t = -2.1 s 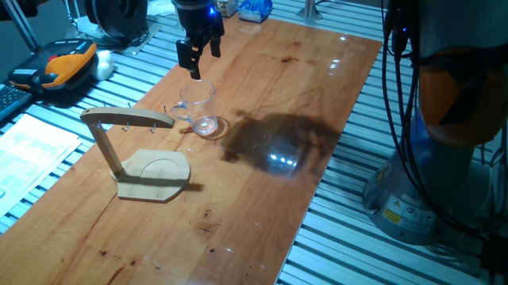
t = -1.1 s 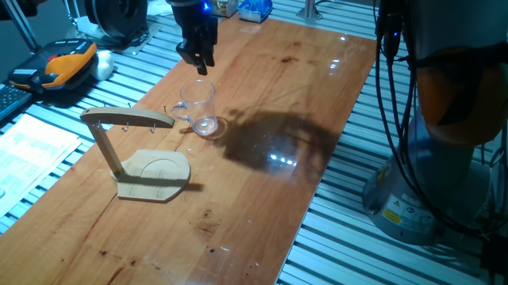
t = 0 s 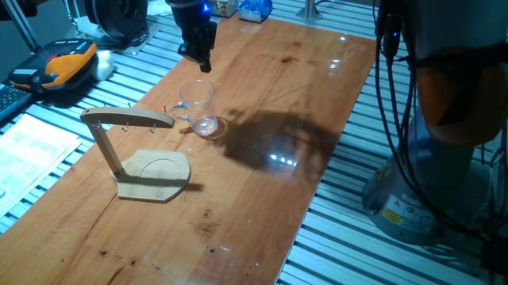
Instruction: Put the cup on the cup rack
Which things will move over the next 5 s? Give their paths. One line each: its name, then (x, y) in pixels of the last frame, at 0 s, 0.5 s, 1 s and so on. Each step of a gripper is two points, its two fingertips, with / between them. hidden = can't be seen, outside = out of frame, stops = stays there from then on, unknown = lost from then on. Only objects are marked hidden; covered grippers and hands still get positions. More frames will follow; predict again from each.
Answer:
gripper: (206, 69)/(206, 69) (204, 71)/(204, 71) (198, 71)/(198, 71) (196, 71)/(198, 70) (197, 70)/(197, 70) (197, 70)/(197, 70) (197, 70)/(197, 70) (198, 70)/(198, 70) (198, 70)/(198, 70) (197, 73)/(197, 73) (197, 75)/(197, 75)

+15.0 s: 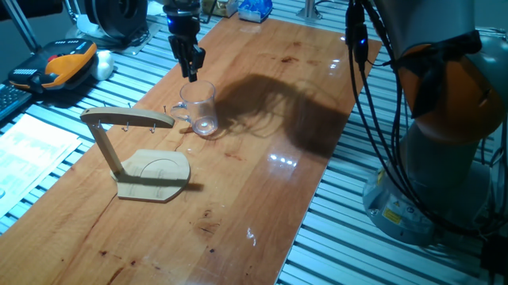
gripper: (187, 75)/(192, 79) (189, 77)/(191, 79) (187, 77)/(193, 81) (186, 79)/(192, 83) (186, 80)/(192, 84) (187, 81)/(192, 85) (187, 82)/(193, 87) (188, 84)/(193, 88) (191, 85)/(193, 86) (195, 80)/(196, 81) (194, 79)/(195, 79)

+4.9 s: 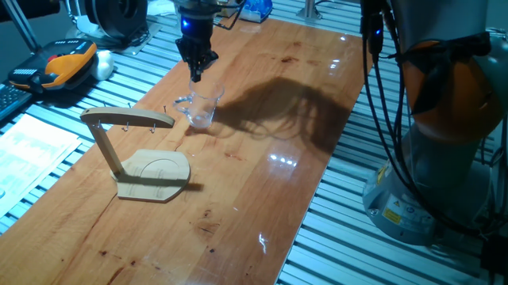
clear glass cup: (202, 101) (194, 102) (186, 104) (181, 105) (176, 106) (170, 105) (165, 104) (163, 104) (161, 105) (159, 107) (156, 109)
gripper: (195, 79)/(196, 79) (187, 78)/(189, 79) (180, 79)/(181, 79) (176, 78)/(178, 79) (171, 78)/(172, 79) (168, 78)/(169, 79) (162, 76)/(163, 76) (159, 75)/(160, 76) (159, 75)/(160, 76) (158, 76)/(159, 77) (156, 79)/(158, 80)

